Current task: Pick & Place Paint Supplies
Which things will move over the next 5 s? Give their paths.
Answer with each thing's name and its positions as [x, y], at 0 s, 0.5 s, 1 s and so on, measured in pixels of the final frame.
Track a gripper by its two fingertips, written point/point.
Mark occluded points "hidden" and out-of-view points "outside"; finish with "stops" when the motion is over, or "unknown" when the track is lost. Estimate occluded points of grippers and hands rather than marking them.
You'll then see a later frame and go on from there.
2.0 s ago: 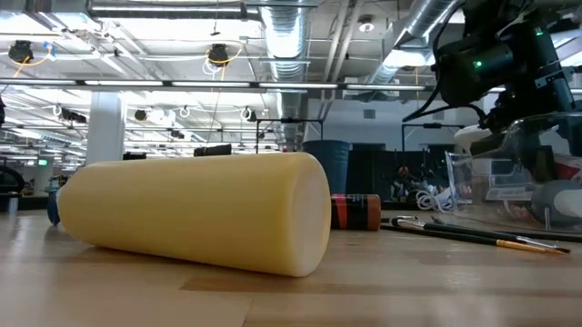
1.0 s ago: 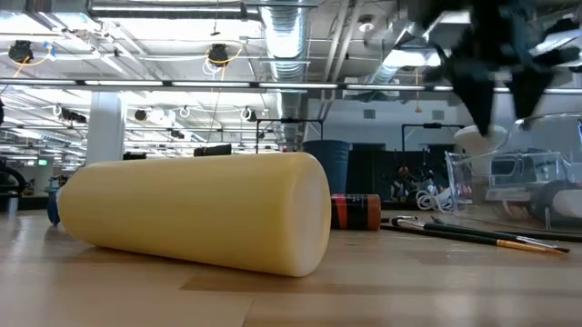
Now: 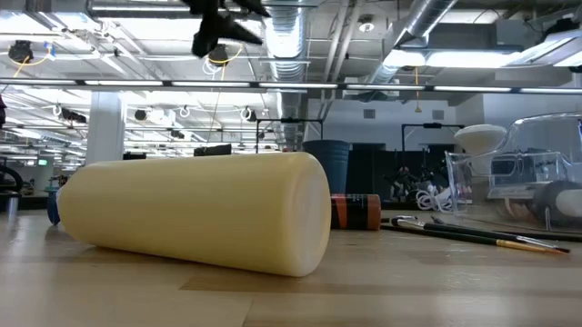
robot's left gripper: [263, 42]/[270, 23] [245, 99]/[254, 84] [268, 68]/[274, 48] [268, 25]/outside [270, 23]/outside [274, 20]/outside [275, 6]/outside outside outside outside outside
robot's right gripper: outside/[365, 1] outside/[387, 14] outside outside outside outside outside outside outside outside outside

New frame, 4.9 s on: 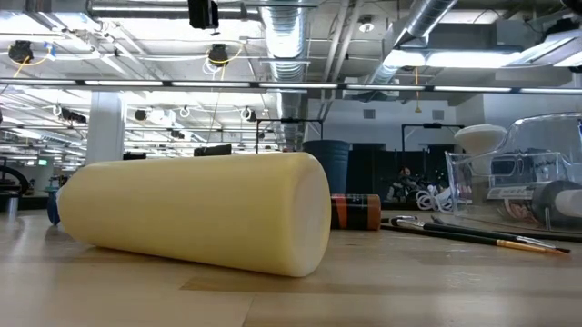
brown paint bottle with black label: [341, 212] [341, 212] [341, 212] [341, 212] [341, 212] [341, 212] [341, 212] [341, 212] [341, 212] [333, 212] [328, 212]
long black paintbrush: [557, 237] [557, 237] [557, 237] [557, 236] [557, 236] [554, 236] [547, 234] [536, 228] [521, 215] [524, 229] [555, 281]
paintbrush with gold ferrule: [470, 239] [470, 239] [470, 239] [470, 239] [470, 239] [456, 239] [428, 238] [404, 236] stops
paintbrush with silver ferrule: [498, 236] [498, 236] [498, 236] [498, 236] [498, 236] [473, 235] [454, 235] [443, 235] [433, 234] [425, 233] [424, 233]
thick dark paintbrush: [455, 230] [455, 230] [455, 230] [455, 230] [455, 230] [444, 230] [428, 230] [416, 230] stops
robot's left gripper: outside outside outside outside [377, 27]/outside [427, 138]/[443, 118] [441, 140]/[459, 120] [538, 188]/outside [518, 224]/[560, 219] [525, 243]/[526, 243] [542, 84]/[542, 84]

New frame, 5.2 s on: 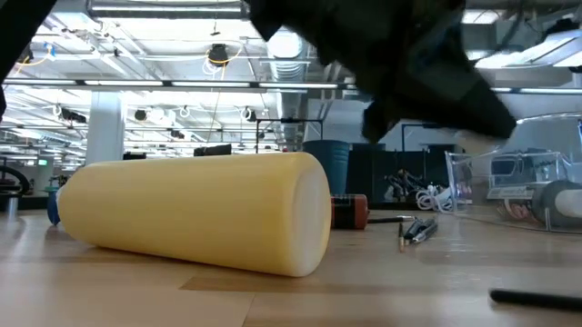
yellow paint bottle: [195, 213] [155, 216] [175, 214] [195, 212] [195, 212] [166, 214] [169, 214] [173, 214] [177, 213] [180, 213] [182, 213]
long black paintbrush: [568, 302] hidden hidden hidden [551, 283] [541, 274] [543, 277] stops
robot's left gripper: [518, 128]/[518, 128] [448, 296]/[448, 296] outside [573, 291]/[573, 291] [574, 228]/outside [518, 224]/[565, 230] [503, 236]/[543, 241] [509, 238]/[556, 240] [510, 237]/[558, 239] [514, 234]/[566, 234] [522, 229]/[576, 226]

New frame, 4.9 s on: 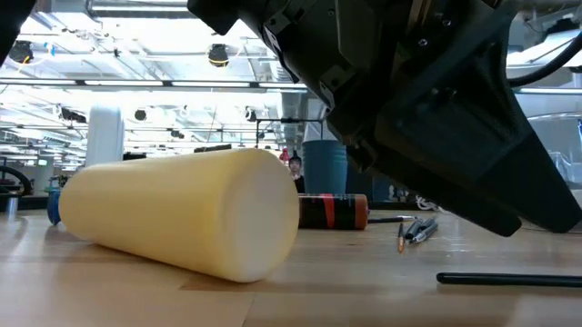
long black paintbrush: [547, 282] [538, 272] [535, 268] [520, 256] [511, 242] [502, 232] [499, 233] [498, 234] hidden hidden hidden
robot's left gripper: [521, 229]/[574, 227] [529, 225]/outside [531, 223]/outside [524, 217]/[572, 213] [536, 212]/outside [549, 261]/outside [567, 273]/outside outside [534, 88]/[534, 88] [469, 133]/[471, 130] outside

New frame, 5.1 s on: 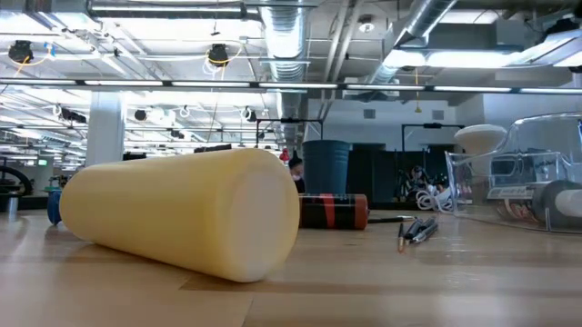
robot's right gripper: outside [519, 51]/[510, 66] [476, 58]/[472, 72] [472, 60]/[468, 73] [472, 60]/[468, 73] [481, 59]/[476, 73] [481, 59]/[477, 73] [477, 51]/[472, 66] [477, 50]/[472, 66] [472, 53]/[468, 68] [472, 53]/[468, 68]

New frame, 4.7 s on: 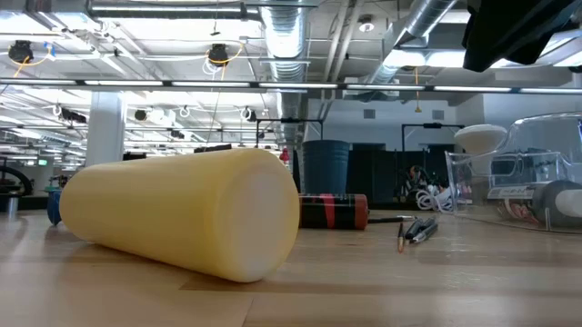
long black paintbrush: hidden hidden hidden hidden hidden hidden hidden hidden [491, 324] [483, 305] [469, 278]
robot's right gripper: [472, 53]/[468, 68] [474, 52]/[470, 67] outside outside outside outside outside outside outside outside outside

